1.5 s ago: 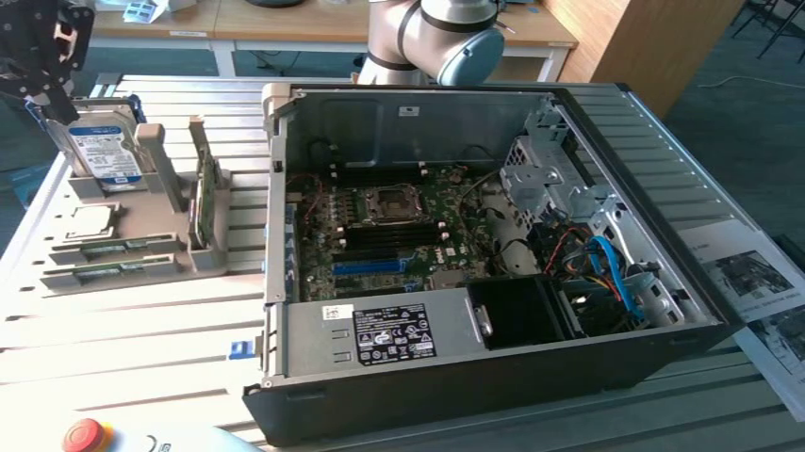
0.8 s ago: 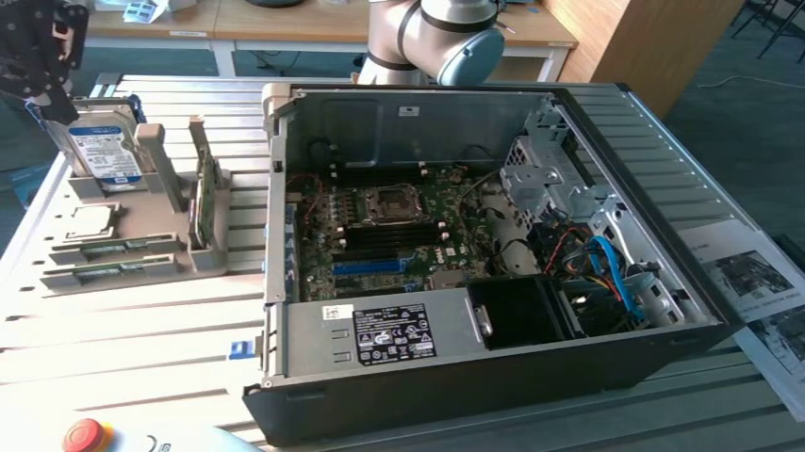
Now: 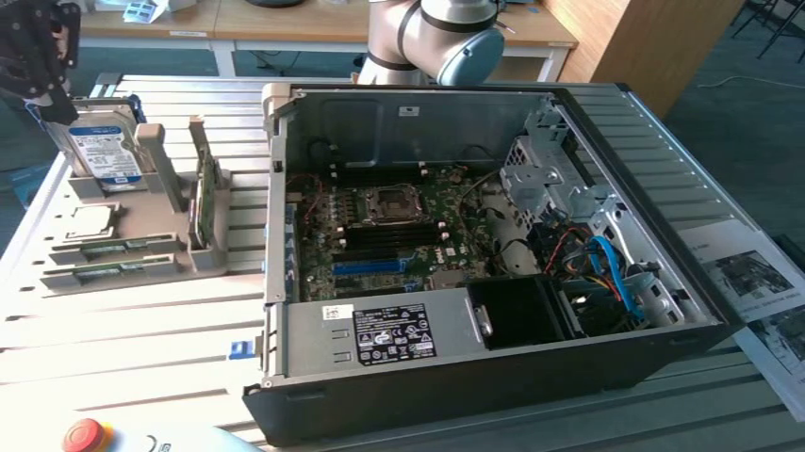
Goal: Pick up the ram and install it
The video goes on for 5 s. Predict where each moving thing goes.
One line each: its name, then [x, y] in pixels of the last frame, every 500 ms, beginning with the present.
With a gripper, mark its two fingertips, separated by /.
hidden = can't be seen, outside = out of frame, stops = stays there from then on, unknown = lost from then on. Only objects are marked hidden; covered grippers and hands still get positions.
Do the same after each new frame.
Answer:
gripper: [66, 123]/[65, 123] [66, 123]/[65, 124] [65, 124]/[65, 124] [65, 124]/[65, 124] [65, 124]/[65, 124] [65, 124]/[65, 125] [65, 124]/[65, 125] [65, 124]/[65, 125] [67, 127]/[66, 127] [70, 133]/[70, 133] [73, 140]/[73, 140]

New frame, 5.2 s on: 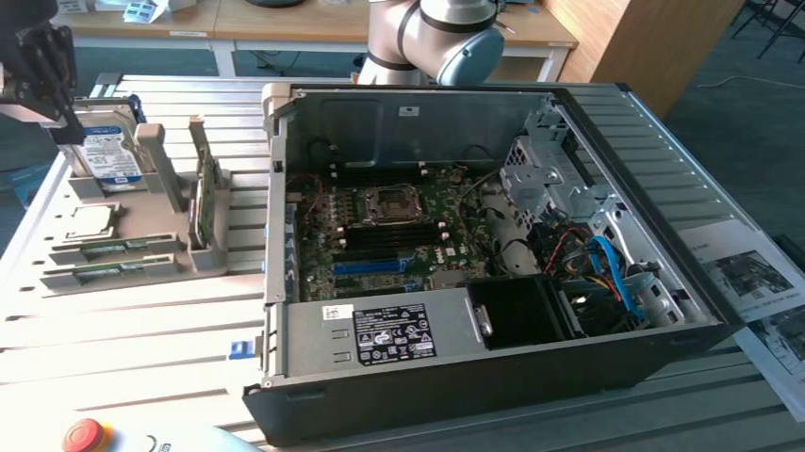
gripper: [75, 143]/[74, 143] [78, 149]/[78, 150] [82, 156]/[81, 156] [85, 162]/[85, 163] [87, 166]/[87, 167] stops

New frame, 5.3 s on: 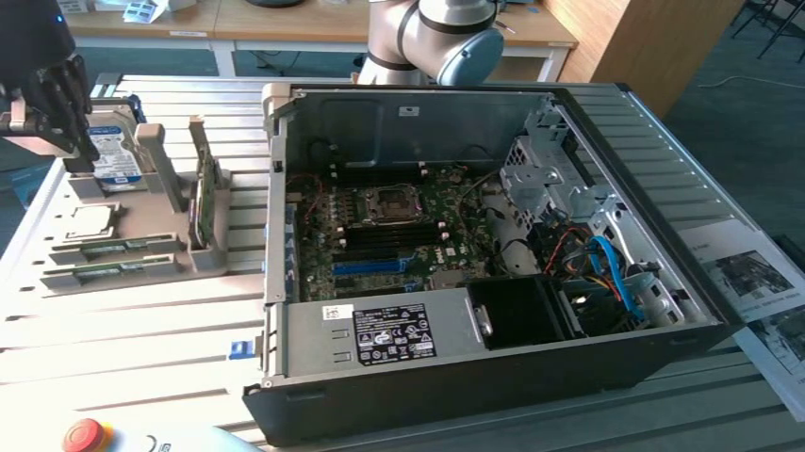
gripper: [89, 162]/[85, 171] [89, 162]/[85, 171] [89, 162]/[85, 172] [89, 162]/[85, 172] [89, 166]/[85, 175] [89, 172]/[86, 181] [91, 178]/[88, 188] [93, 184]/[89, 194] [95, 190]/[92, 200] [97, 196]/[94, 206] [99, 201]/[96, 211]

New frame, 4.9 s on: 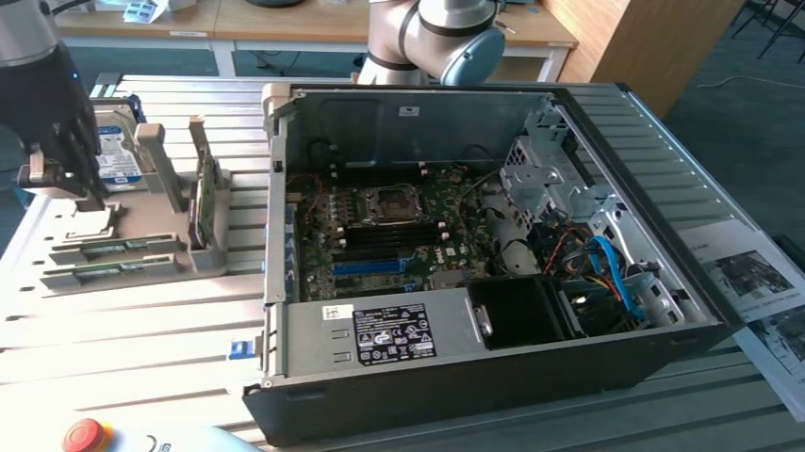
gripper: [99, 200]/[96, 210] [101, 206]/[98, 216] [104, 212]/[101, 221] [107, 217]/[104, 226] [109, 222]/[106, 231] [111, 226]/[108, 236] [113, 231]/[111, 240] [115, 234]/[112, 244] [115, 235]/[113, 244] [115, 237]/[112, 247] [113, 241]/[111, 251]

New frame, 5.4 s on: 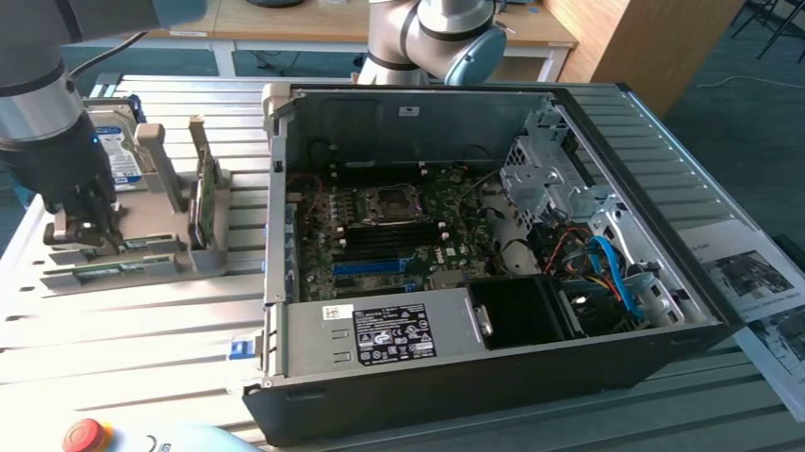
gripper: [113, 243]/[110, 253] [113, 244]/[111, 254] [115, 247]/[113, 257] [117, 251]/[115, 260] [118, 252]/[116, 262] [118, 253]/[116, 263] [118, 254]/[115, 264] [120, 254]/[117, 264] stops

